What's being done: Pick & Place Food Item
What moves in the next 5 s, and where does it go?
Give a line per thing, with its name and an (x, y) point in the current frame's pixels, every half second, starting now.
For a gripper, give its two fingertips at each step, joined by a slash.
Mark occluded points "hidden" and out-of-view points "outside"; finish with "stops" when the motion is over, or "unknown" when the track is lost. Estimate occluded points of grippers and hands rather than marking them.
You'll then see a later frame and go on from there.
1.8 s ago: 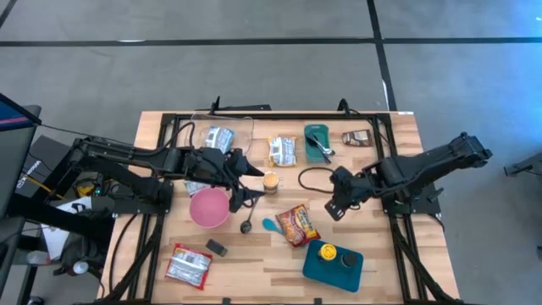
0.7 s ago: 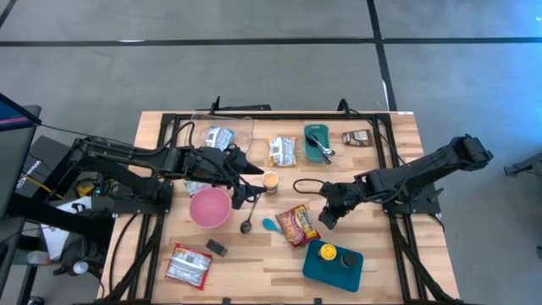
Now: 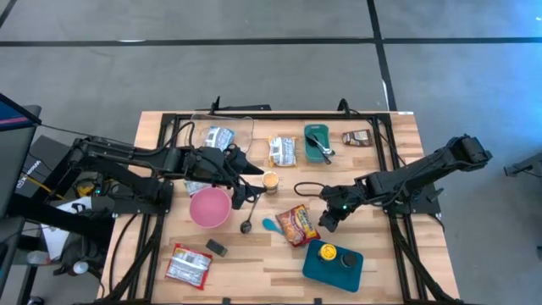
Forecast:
red and orange snack bag: (297, 225) (297, 225) (297, 225) (297, 225) (297, 225) (297, 225) (304, 224) (305, 208) (306, 197) stops
robot's left gripper: (264, 173)/(267, 190) (264, 173)/(267, 189) (264, 173)/(267, 189) (264, 173)/(267, 189) (264, 173)/(267, 190) (264, 173)/(267, 189) (264, 173)/(267, 189) (264, 167)/(267, 185) (273, 170)/(275, 189) (285, 183)/(285, 203) (289, 185)/(289, 205)
robot's right gripper: (319, 225)/(321, 222) (317, 225)/(321, 219) (313, 232)/(318, 227) (307, 235)/(312, 230) (309, 233)/(311, 232) (309, 233)/(309, 232) (307, 227)/(307, 227) (308, 207)/(308, 207) (306, 193)/(306, 193) stops

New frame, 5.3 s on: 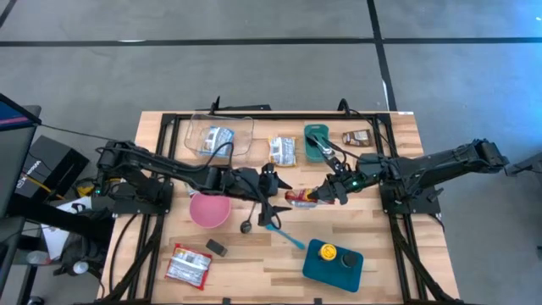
red and orange snack bag: (307, 197) (307, 197) (307, 197) (307, 197) (307, 197) (307, 197) (307, 197) (307, 197) (307, 197) (307, 196) (299, 172)
robot's left gripper: (292, 190)/(292, 209) (295, 188)/(295, 206) (295, 190)/(294, 204) (292, 189)/(293, 207) (293, 190)/(293, 205) (293, 195)/(293, 200) (293, 197)/(293, 197) (293, 197)/(293, 197) (293, 197)/(293, 197) (292, 195)/(292, 195) (284, 176)/(284, 176)
robot's right gripper: (307, 196)/(307, 196) (307, 196)/(307, 196) (307, 196)/(307, 196) (307, 196)/(307, 196) (307, 197)/(307, 197) (307, 196)/(307, 196) (307, 196)/(307, 196) (307, 196)/(307, 195) (312, 202)/(311, 201) (323, 199)/(322, 198) (329, 190)/(326, 188)

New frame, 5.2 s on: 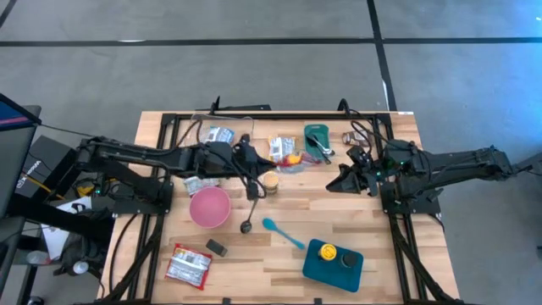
red and orange snack bag: (296, 163) (270, 132) (240, 118) (222, 117) (215, 124) (214, 125) (213, 127) (212, 131) stops
robot's left gripper: (278, 164)/(278, 164) (254, 137)/(254, 137) (228, 122)/(228, 122) (210, 121)/(210, 121) (204, 125)/(204, 125) (206, 126)/(206, 126) (205, 127)/(205, 127) (204, 134)/(204, 134) (204, 131)/(205, 134) stops
robot's right gripper: (329, 190)/(326, 188) (329, 190)/(326, 188) (327, 185)/(324, 183) (321, 185)/(320, 183) (316, 187)/(315, 185) (315, 184)/(314, 182) (315, 182)/(314, 180) stops

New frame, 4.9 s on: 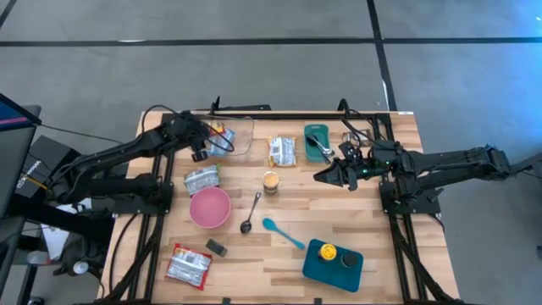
robot's left gripper: (203, 128)/(206, 137) (206, 130)/(209, 139) (208, 128)/(213, 133) (228, 128)/(231, 130) (235, 137)/(237, 140) (238, 136)/(239, 137) stops
robot's right gripper: (314, 178)/(313, 177) (314, 178)/(313, 177) (314, 178)/(313, 177) (313, 173)/(313, 171) (313, 163)/(313, 162) (313, 160)/(313, 158) (316, 158)/(317, 154) (308, 159)/(309, 154) (299, 166)/(300, 161) (297, 170)/(298, 165) (294, 166)/(297, 162)

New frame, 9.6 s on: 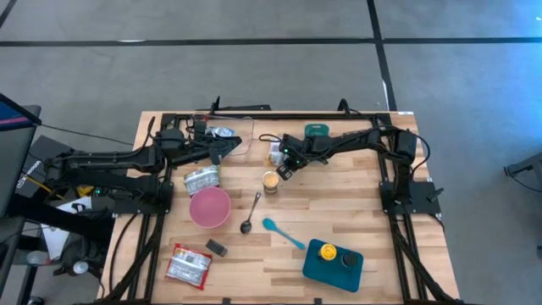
robot's left gripper: (241, 137)/(242, 139) (241, 137)/(242, 139) (241, 137)/(242, 140) (247, 145)/(249, 152) (257, 153)/(259, 159) (257, 150)/(261, 163) (265, 148)/(269, 161) (266, 150)/(270, 161) (267, 153)/(268, 158) (267, 156)/(267, 156) (267, 154)/(267, 154)
robot's right gripper: (288, 165)/(288, 165) (288, 159)/(288, 159) (288, 150)/(288, 150) (290, 144)/(290, 144) (288, 146)/(288, 146) (286, 150)/(286, 150) (285, 151)/(285, 151) (285, 152)/(285, 152) (285, 153)/(285, 153) (285, 153)/(285, 153) (287, 148)/(290, 144)

